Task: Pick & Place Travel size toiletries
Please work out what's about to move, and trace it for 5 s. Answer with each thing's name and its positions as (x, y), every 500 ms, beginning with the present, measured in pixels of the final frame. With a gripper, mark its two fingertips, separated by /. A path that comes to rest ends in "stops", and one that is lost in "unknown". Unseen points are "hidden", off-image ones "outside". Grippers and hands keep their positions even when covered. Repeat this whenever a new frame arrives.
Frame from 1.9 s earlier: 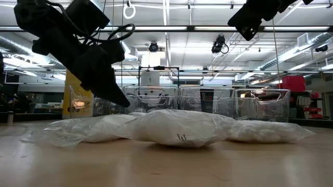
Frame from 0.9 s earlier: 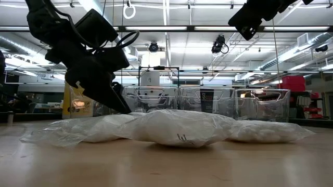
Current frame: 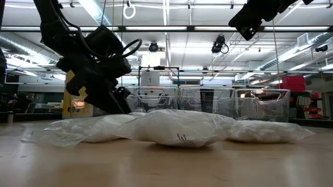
small white packet: (145, 121) (145, 121) (145, 121) (145, 121) (145, 121) (145, 121) (145, 121) (144, 121) (144, 121) (143, 118) (137, 106)
robot's left gripper: (133, 118)/(124, 117) (132, 118)/(125, 117) (132, 118)/(126, 117) (135, 116)/(126, 116) (136, 119)/(128, 119) (136, 119)/(128, 118) (133, 119)/(130, 118) (132, 119)/(131, 118) (131, 119)/(131, 119) (131, 117)/(131, 117) (129, 92)/(129, 91)

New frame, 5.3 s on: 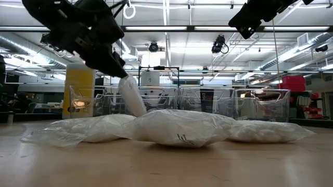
small white packet: (133, 97) (138, 77) (142, 65) (137, 58) (129, 56) (117, 70) (112, 83) (109, 96) (112, 97) (104, 108) (92, 115)
robot's left gripper: (127, 77)/(127, 77) (133, 50)/(133, 50) (138, 46)/(138, 46) (134, 43)/(134, 43) (124, 40)/(124, 40) (111, 58)/(111, 58) (111, 66)/(111, 66) (107, 80)/(107, 80) (109, 79)/(109, 79) (107, 78)/(112, 76) (121, 30)/(122, 21)

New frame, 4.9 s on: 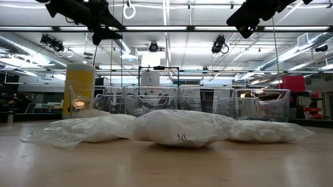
robot's left gripper: (122, 38)/(123, 29) (119, 16)/(119, 15) (121, 9)/(121, 9) (117, 1)/(117, 0) (109, 17)/(109, 17) (82, 53)/(81, 53) (54, 62)/(51, 61) (71, 63)/(66, 61) (69, 95)/(44, 88) (46, 102)/(5, 86) (51, 84)/outside
robot's right gripper: (229, 23)/(229, 24) (229, 23)/(229, 24) (229, 24)/(229, 24) (232, 22)/(232, 22) (236, 26)/(235, 26) stops

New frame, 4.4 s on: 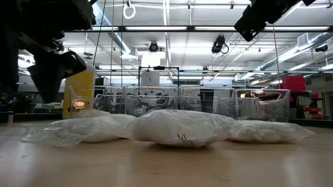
robot's left gripper: (51, 99)/(11, 81) (44, 89)/outside (79, 49)/(17, 46) (116, 71)/(95, 63) (150, 55)/(136, 39) (154, 71)/(141, 57) (165, 100)/(152, 86) (146, 122)/(130, 108) (150, 124)/(135, 114) (149, 123)/(134, 111) (159, 114)/(147, 99)

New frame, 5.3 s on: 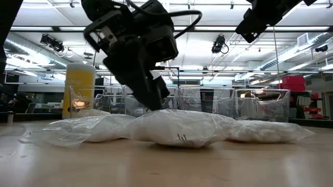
clear zip bag with white contents: (86, 129) (86, 129) (85, 129) (85, 129) (86, 127) (86, 126) (87, 125) (92, 111) (112, 97) (135, 74) (148, 56)
robot's left gripper: (160, 109)/(148, 94) (160, 112)/(147, 99) (151, 129)/(138, 115) (146, 127)/(138, 119) (143, 124)/(142, 122) (142, 123)/(141, 122) (139, 120)/(139, 119) (133, 93)/(133, 92) (137, 81)/(137, 81) (159, 48)/(158, 47) (162, 32)/(162, 32)

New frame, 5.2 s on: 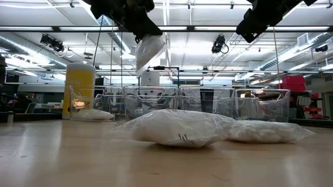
clear zip bag with white contents: (150, 53) (148, 66) (140, 65) (130, 61) (120, 64) (111, 78) (113, 91) (113, 99) (113, 103) (114, 112) (114, 114)
robot's left gripper: (161, 33)/(161, 33) (157, 50)/(157, 50) (146, 60)/(146, 60) (134, 50)/(134, 50) (125, 53)/(125, 53) (119, 67)/(119, 67) (122, 80)/(122, 80) (122, 88)/(122, 88) (118, 90)/(122, 89) (121, 83)/(125, 82) (123, 81)/(127, 79)

